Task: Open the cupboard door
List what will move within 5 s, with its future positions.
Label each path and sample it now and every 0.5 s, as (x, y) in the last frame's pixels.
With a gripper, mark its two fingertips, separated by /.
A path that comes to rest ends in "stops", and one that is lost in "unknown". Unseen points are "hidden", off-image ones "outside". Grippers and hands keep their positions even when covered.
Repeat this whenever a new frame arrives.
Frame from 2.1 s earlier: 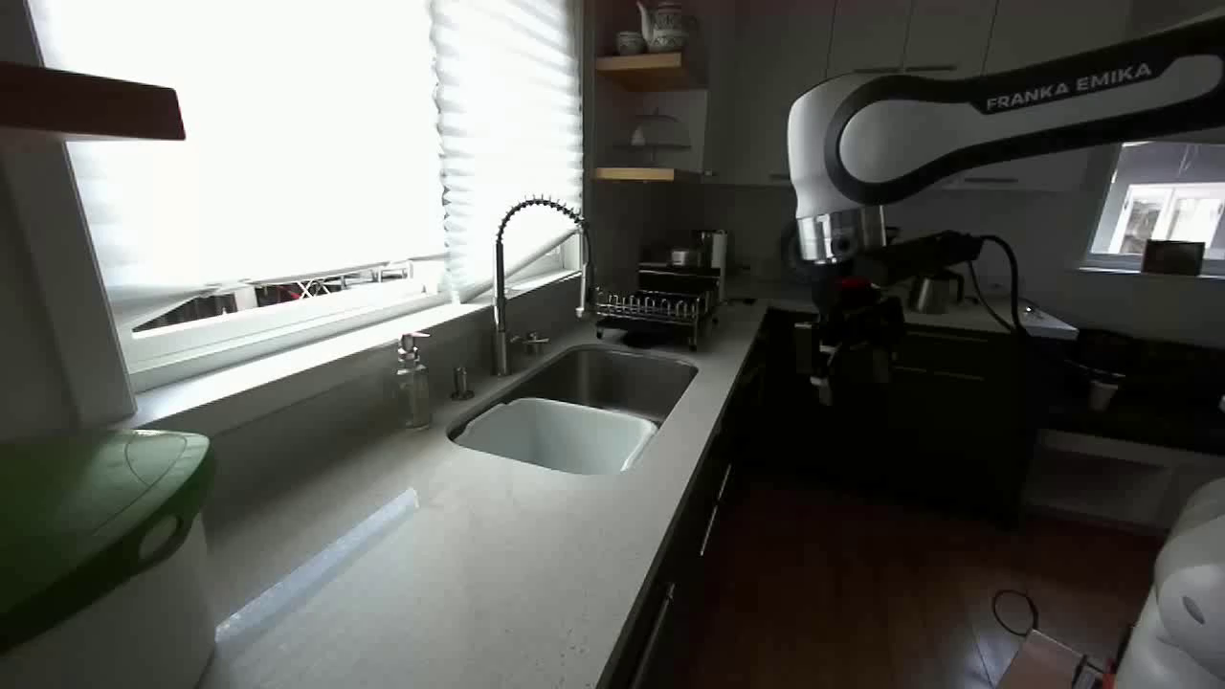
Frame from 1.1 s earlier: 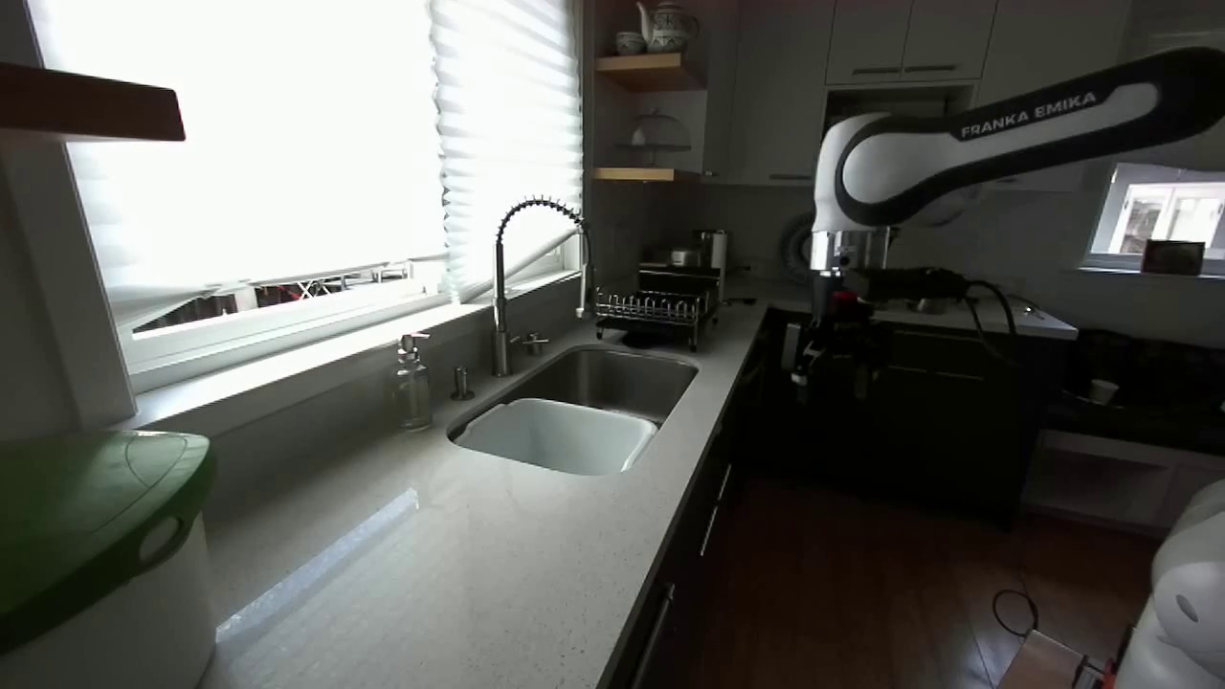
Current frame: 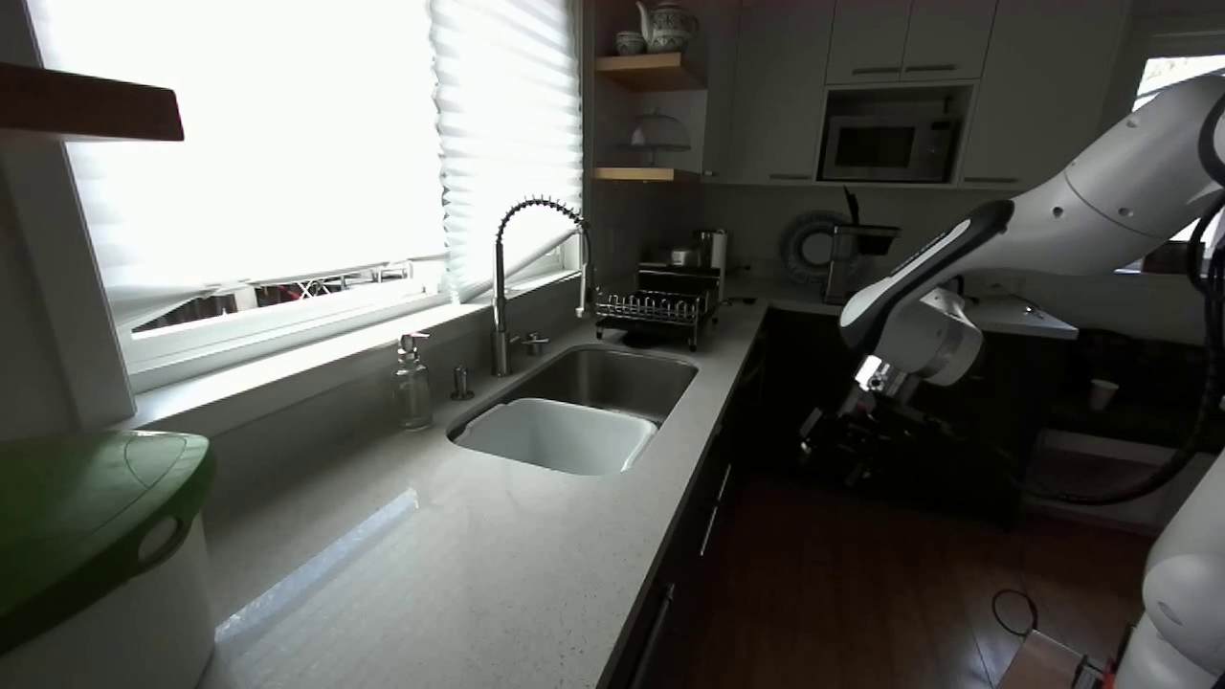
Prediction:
dark cupboard door with silver handle: (695, 588) (695, 588) (695, 588) (695, 588) (695, 588) (695, 588) (695, 588) (695, 588) (698, 589) (707, 593) (718, 602)
gripper: (849, 485)/(805, 468) (846, 484)/(803, 467) (832, 493)/(789, 474) (797, 515)/(760, 498) (770, 527)/(738, 504) (767, 528)/(735, 506) (750, 531)/(718, 509) (741, 540)/(709, 518) (747, 546)/(715, 522) (769, 559)/(736, 532) (796, 578)/(766, 545)

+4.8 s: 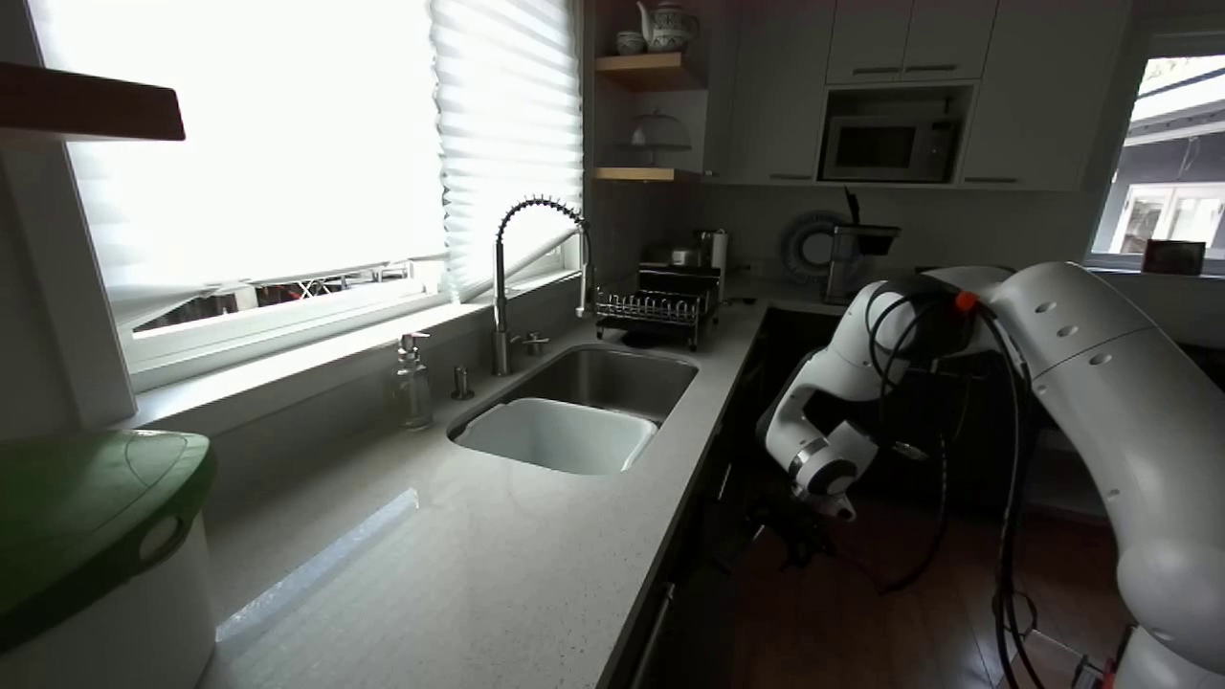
dark cupboard door with silver handle: (712, 595) (728, 612) (744, 629) (756, 643) (756, 643) (756, 643) (756, 643) (758, 644) (762, 646) stops
gripper: (781, 569)/(750, 537) (825, 597)/(795, 560) (860, 633)/(834, 591) (873, 654)/(851, 610) (866, 605)/(841, 561) (839, 533)/(809, 492) (836, 532)/(802, 498) (817, 553)/(802, 543) (817, 578)/(817, 578) (840, 591)/(839, 591) (843, 598)/(842, 598)

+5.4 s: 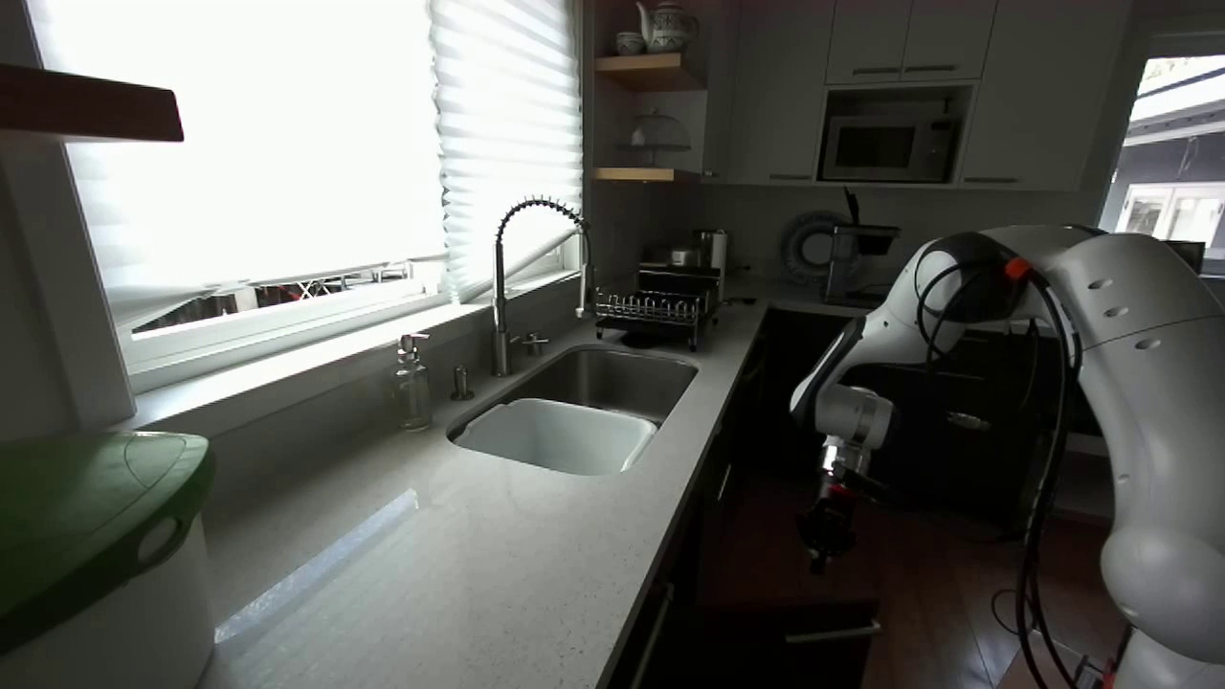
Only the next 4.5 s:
gripper: (819, 574)/(819, 574) (818, 573)/(817, 573) (813, 578)/(813, 577) (818, 602)/(818, 602) (830, 624)/(830, 624) (839, 646)/(839, 646) (834, 644)/(834, 644) (827, 591)/(814, 590) (853, 546)/(816, 546) (885, 499)/(841, 503)

